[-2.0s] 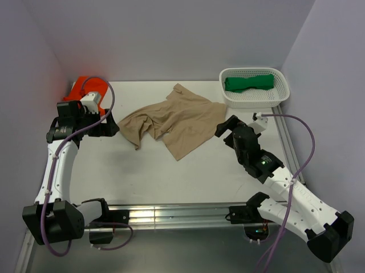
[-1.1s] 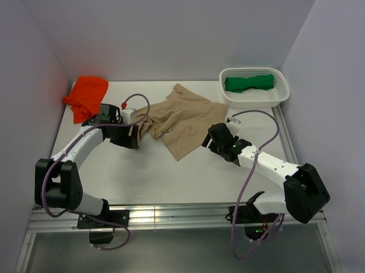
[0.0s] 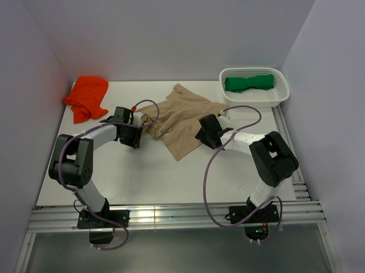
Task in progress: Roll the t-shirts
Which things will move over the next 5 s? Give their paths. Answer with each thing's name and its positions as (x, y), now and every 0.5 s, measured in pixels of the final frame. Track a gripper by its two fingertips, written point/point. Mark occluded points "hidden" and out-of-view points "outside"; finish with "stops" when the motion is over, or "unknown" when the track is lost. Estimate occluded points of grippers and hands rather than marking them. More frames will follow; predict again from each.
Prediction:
tan t-shirt: (180, 119) (181, 119) (184, 122) (180, 114) (188, 112) (178, 113) (174, 101) (171, 65) (173, 116) (173, 122) (173, 122)
robot's left gripper: (134, 145)/(139, 147) (134, 140)/(134, 140) (117, 129)/(117, 129) (108, 116)/(108, 116) (90, 91)/(90, 91) (80, 74)/(80, 74) (98, 66)/(98, 66) (92, 66)/(92, 66) (108, 144)/(108, 144) (105, 152)/(109, 152) (92, 152)/(102, 153)
robot's right gripper: (199, 136)/(208, 142) (207, 137)/(207, 137) (222, 129)/(222, 129) (246, 105)/(246, 105) (268, 79)/(268, 79) (283, 56)/(283, 56) (221, 42)/(221, 42) (233, 46)/(233, 46) (223, 133)/(223, 133) (221, 142)/(224, 143) (225, 140)/(234, 146)

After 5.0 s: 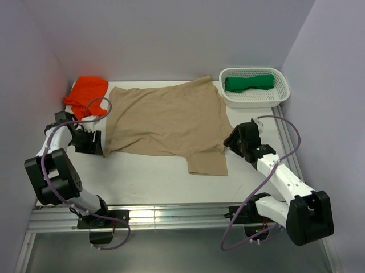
robot's left gripper: (93, 153)/(102, 154) (97, 155)/(107, 158) (96, 149)/(106, 153) (95, 149)/(105, 152) (96, 149)/(106, 153) (96, 150)/(108, 155) (99, 152)/(110, 157) (102, 147)/(109, 151) (109, 145)/(109, 145) (108, 155)/(108, 155) (103, 155)/(107, 154)
robot's right gripper: (225, 141)/(233, 147) (224, 152)/(232, 157) (223, 160)/(231, 164) (221, 169)/(228, 173) (226, 171)/(226, 171) (229, 161)/(229, 161) (230, 158)/(230, 158) (228, 156)/(228, 156) (229, 156)/(229, 156) (232, 156)/(232, 156) (233, 155)/(233, 155)

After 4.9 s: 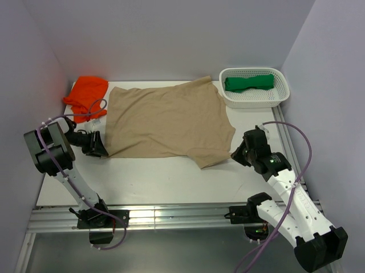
robot's left gripper: (104, 156)/(108, 155) (89, 148)/(98, 149) (99, 161)/(105, 163) (98, 155)/(104, 156) (102, 154)/(104, 154) (104, 157)/(104, 157) (101, 164)/(101, 164) (99, 150)/(99, 150) (109, 132)/(109, 132) (110, 127)/(110, 127) (111, 127)/(111, 127)
robot's right gripper: (233, 155)/(233, 155) (232, 153)/(232, 153) (232, 151)/(232, 151) (233, 151)/(233, 151) (233, 151)/(233, 151) (236, 151)/(236, 151) (241, 158)/(241, 158) (234, 141)/(234, 141) (227, 116)/(227, 116) (226, 112)/(226, 112) (229, 108)/(229, 108)

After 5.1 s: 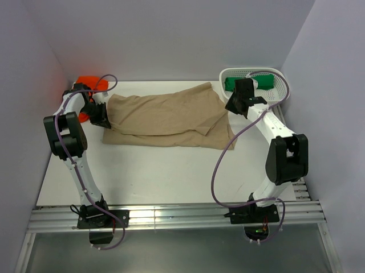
robot's left gripper: (111, 127)/(111, 127) (109, 127)/(111, 126) (111, 126)/(111, 126) (106, 121)/(106, 121) (106, 123)/(106, 123) (100, 121)/(111, 118) (93, 124)/(105, 122) (101, 144)/(112, 143) stops
robot's right gripper: (229, 108)/(229, 108) (229, 110)/(229, 110) (228, 105)/(228, 105) (227, 103)/(227, 103) (225, 105)/(225, 105) (222, 100)/(228, 104) (208, 118)/(213, 120) (202, 124)/(208, 126) (202, 127)/(206, 128) (201, 117)/(201, 117) (197, 109)/(197, 109)

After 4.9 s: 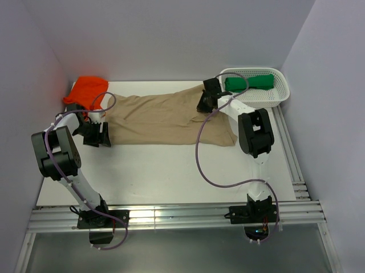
tan t-shirt: (172, 118) (172, 118) (172, 118) (172, 118) (172, 118) (172, 118) (172, 118) (172, 118) (172, 118) (172, 119) (170, 127)
robot's left gripper: (100, 146)/(111, 146) (100, 146)/(111, 146) (100, 146)/(111, 146) (100, 146)/(110, 146) (100, 146)/(111, 146) (92, 141)/(105, 140) (100, 145)/(111, 141) (104, 142)/(109, 139) (108, 141)/(108, 141) (108, 142)/(108, 142) (99, 147)/(99, 147)
robot's right gripper: (198, 110)/(198, 110) (195, 105)/(200, 107) (206, 117)/(206, 117) (204, 117)/(204, 117) (197, 106)/(202, 108) (203, 110)/(208, 112) (218, 133)/(225, 138) (227, 144)/(237, 152) (227, 142)/(234, 149) (231, 146)/(231, 146) (237, 150)/(237, 150)

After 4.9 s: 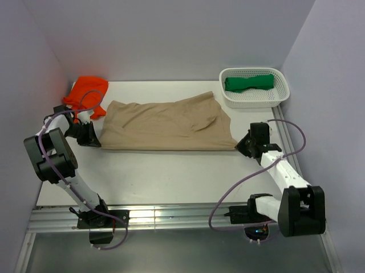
tan t-shirt: (171, 125) (168, 140) (167, 142) stops
robot's left gripper: (100, 146)/(100, 146) (96, 163)/(96, 163) (82, 153)/(92, 153) (90, 124)/(98, 125) (103, 119)/(111, 119) (103, 118)/(110, 118) (101, 117)/(109, 117) (104, 118)/(111, 118) (109, 115)/(113, 115) (111, 117)/(111, 117) (108, 115)/(108, 115)
robot's right gripper: (237, 147)/(237, 147) (237, 159)/(238, 160) (235, 152)/(240, 157) (206, 136)/(210, 138) (193, 132)/(197, 133) (188, 132)/(194, 133) (192, 135)/(192, 135) (190, 134)/(190, 134) (189, 133)/(191, 134) (188, 130)/(195, 130) (199, 114)/(208, 116)

